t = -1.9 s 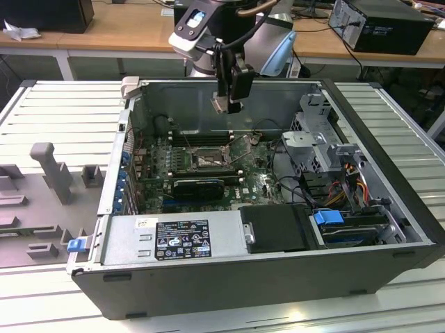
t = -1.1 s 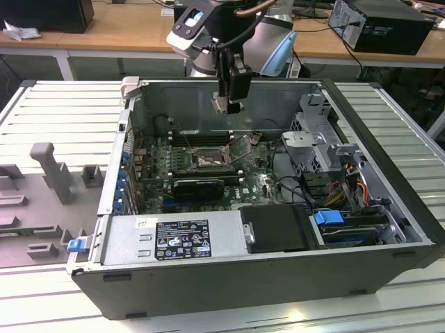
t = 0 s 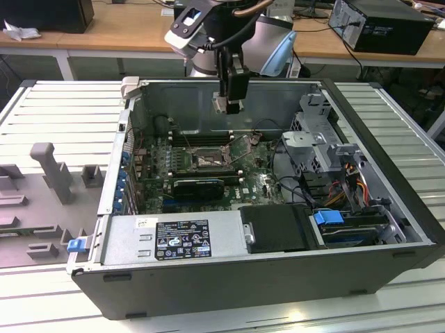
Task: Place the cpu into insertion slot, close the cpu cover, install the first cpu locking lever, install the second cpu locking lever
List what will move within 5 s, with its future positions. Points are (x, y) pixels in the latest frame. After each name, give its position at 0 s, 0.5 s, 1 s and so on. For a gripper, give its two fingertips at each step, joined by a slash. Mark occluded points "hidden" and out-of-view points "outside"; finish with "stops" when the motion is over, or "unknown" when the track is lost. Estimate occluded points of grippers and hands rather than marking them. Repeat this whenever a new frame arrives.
square silver CPU: (228, 105) (228, 105) (229, 105) (229, 106) (229, 107) (229, 108) (229, 110) (229, 111) (228, 113) (228, 115) (228, 116)
gripper: (232, 114)/(226, 99) (232, 114)/(227, 99) (231, 114)/(227, 99) (231, 114)/(228, 100) (231, 115)/(228, 100) (230, 117)/(228, 102) (230, 118)/(228, 103) (230, 119)/(228, 104) (230, 121)/(227, 107) (229, 124)/(227, 109) (229, 125)/(227, 110)

